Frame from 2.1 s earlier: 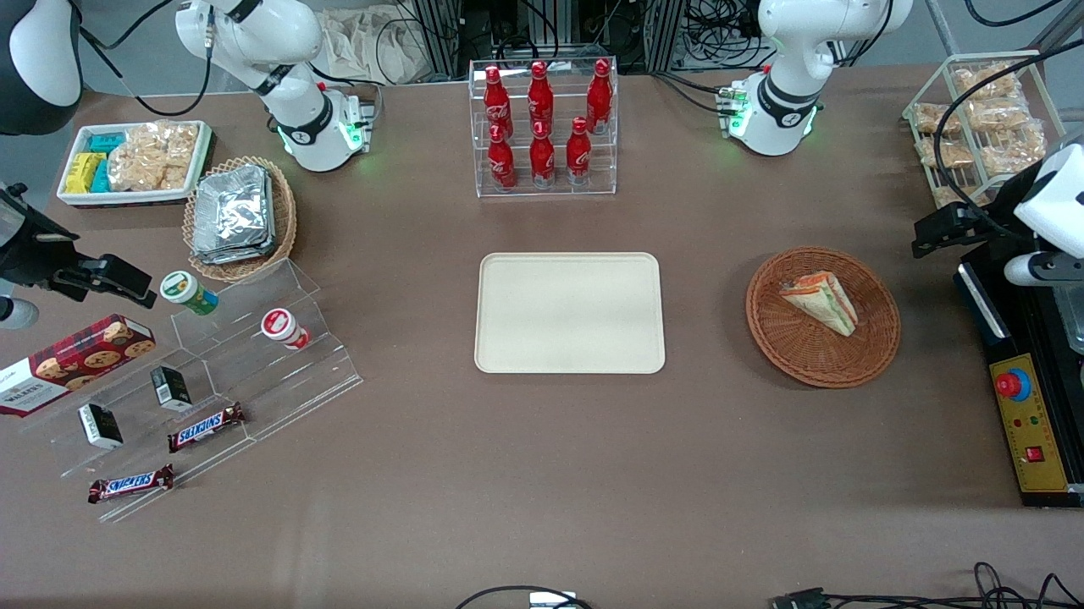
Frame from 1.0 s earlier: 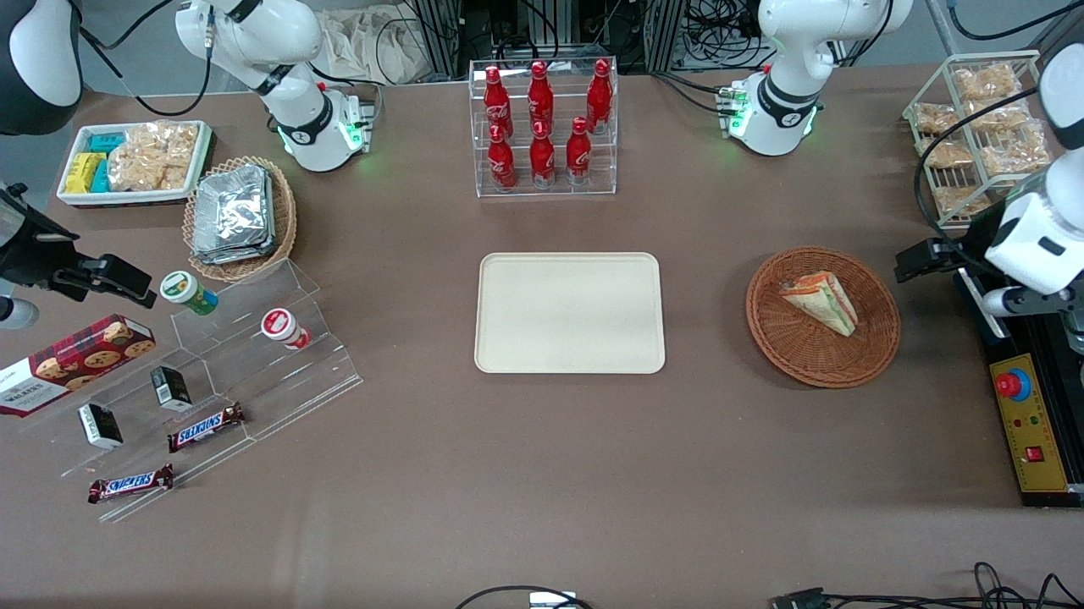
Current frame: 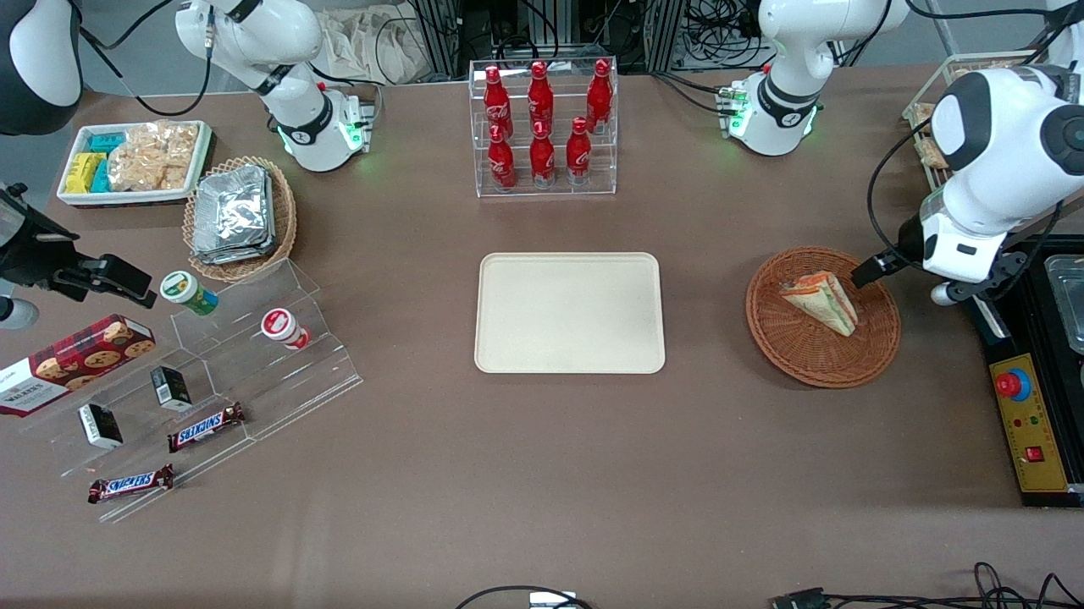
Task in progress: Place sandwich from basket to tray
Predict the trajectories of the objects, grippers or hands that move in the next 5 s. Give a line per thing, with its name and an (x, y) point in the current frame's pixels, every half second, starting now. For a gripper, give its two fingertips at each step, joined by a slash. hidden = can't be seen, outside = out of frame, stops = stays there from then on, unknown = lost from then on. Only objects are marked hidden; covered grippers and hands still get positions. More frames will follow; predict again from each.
triangular sandwich: (821, 303) (821, 303) (821, 303) (821, 303) (821, 303) (821, 303) (824, 301) (846, 289) (815, 289) (745, 292) (679, 299)
gripper: (858, 283)/(902, 261) (840, 296)/(877, 273) (823, 304)/(857, 280) (815, 307)/(847, 283) (808, 311)/(837, 286) (809, 308)/(823, 296) (817, 300)/(824, 295) (841, 275)/(851, 275) (817, 271)/(827, 275) (744, 268)/(754, 271) (663, 276)/(673, 279)

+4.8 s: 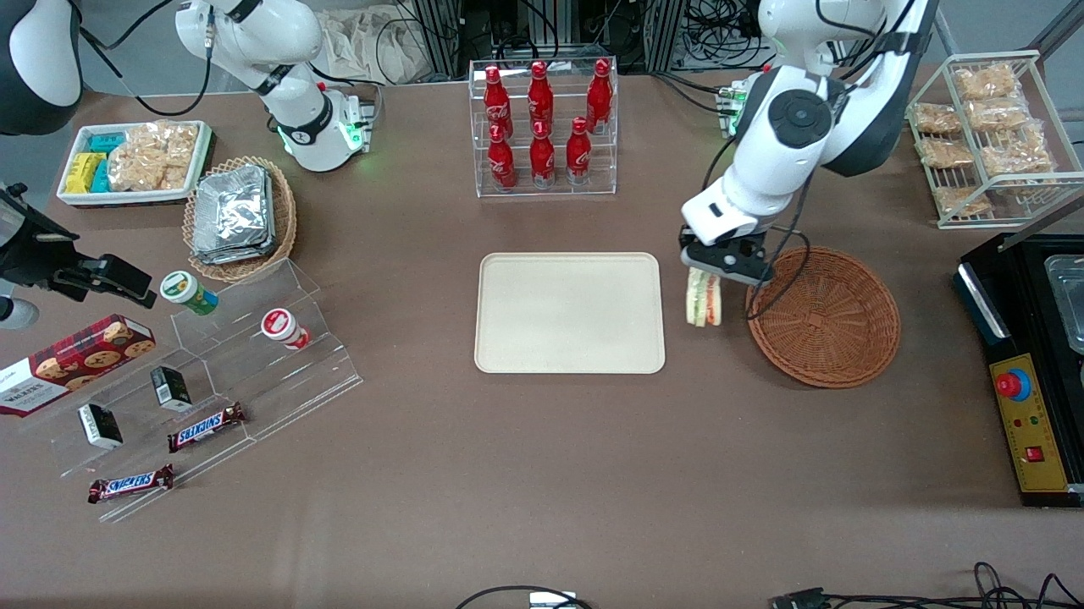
triangular sandwich: (703, 294) (654, 305) (632, 308) (623, 305) stops
gripper: (700, 272)/(710, 275) (646, 282)/(655, 285) (629, 288)/(638, 291) (616, 292)/(624, 295) (617, 294)/(625, 296) (616, 298)/(628, 300) (601, 306)/(642, 310) (639, 342)/(689, 336) (718, 368)/(771, 351) (746, 367)/(801, 350) (830, 333)/(891, 324)

